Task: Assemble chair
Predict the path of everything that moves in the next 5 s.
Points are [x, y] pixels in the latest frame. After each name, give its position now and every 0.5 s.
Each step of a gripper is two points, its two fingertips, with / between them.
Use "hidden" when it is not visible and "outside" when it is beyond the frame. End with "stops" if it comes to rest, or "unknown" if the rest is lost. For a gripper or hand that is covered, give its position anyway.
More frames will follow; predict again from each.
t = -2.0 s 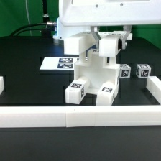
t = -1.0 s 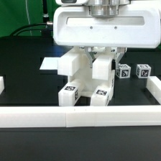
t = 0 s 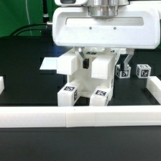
white chair assembly: [90, 73] [90, 73] [90, 73] [90, 73] [90, 73] [90, 73] [90, 73] [90, 73] [88, 74] [83, 75] [83, 75]
gripper: [88, 68]/[120, 70] [88, 68]/[120, 69] [92, 31]/[126, 30] [95, 25]/[128, 23] [112, 28]/[141, 27] [114, 30]/[141, 29] [119, 37]/[144, 37] [111, 45]/[135, 46] [103, 49]/[128, 50] [105, 51]/[130, 53] [107, 52]/[133, 53]

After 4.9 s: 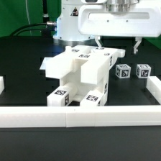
white cube nut with tags: [144, 71] [144, 71] [144, 71] [144, 71] [144, 71] [144, 71] [144, 71] [143, 66] [142, 54] [141, 41] [129, 31]
gripper: [106, 52]/[131, 54] [123, 47]/[148, 48] [127, 51]/[151, 53] [139, 59]/outside [138, 63]/outside [136, 66]/[160, 68] [132, 70]/[156, 72] [138, 71]/[148, 72] [142, 65]/[153, 65] [135, 35]/[148, 35] [129, 34]/[142, 33]

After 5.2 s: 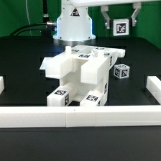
white cube nut with tags: [121, 27] [109, 31] [103, 36] [101, 39] [100, 41] [101, 43] [102, 44] [101, 46] [100, 48] stops
gripper: [115, 28]/[129, 27] [111, 30]/[125, 29] [94, 37]/[108, 36] [95, 39]/[109, 38] [92, 40]/[106, 40] [93, 43]/[108, 42] [95, 44]/[109, 44] [94, 47]/[108, 46] [93, 47]/[107, 47] stops

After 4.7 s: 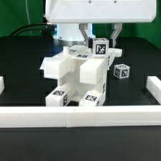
gripper: [93, 47]/[107, 47] [92, 47]/[107, 48] [94, 47]/[107, 48] [91, 47]/[110, 49] [85, 47]/[118, 48] [86, 48]/[119, 48] [87, 49]/[118, 47] [94, 49]/[107, 48] [94, 49]/[107, 48] [93, 48]/[108, 49] [94, 48]/[108, 49]

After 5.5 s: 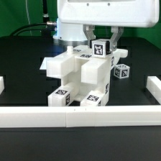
white chair assembly: [85, 75] [86, 75] [87, 75] [87, 75] [87, 75] [87, 75] [86, 75] [87, 75] [89, 75] [92, 75] [93, 75]
white cube nut with tags: [102, 48] [104, 48] [105, 49] [105, 49] [105, 49] [105, 49] [104, 49] [104, 49] [106, 49] [108, 49] [110, 50]
gripper: [96, 48]/[108, 50] [100, 48]/[109, 50] [93, 47]/[118, 50] [91, 48]/[123, 49] [87, 49]/[121, 48] [91, 49]/[116, 48] [96, 49]/[111, 49] [97, 49]/[111, 49] [98, 49]/[111, 50] [102, 48]/[111, 50] [104, 48]/[112, 50]

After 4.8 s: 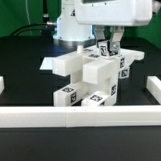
gripper: [104, 48]/[112, 50] [104, 46]/[120, 49] [97, 47]/[126, 49] [93, 48]/[127, 48] [91, 50]/[123, 49] [100, 49]/[115, 49] [101, 49]/[115, 50] [102, 48]/[115, 50] [105, 48]/[115, 50] [108, 48]/[115, 50] [111, 48]/[116, 51]

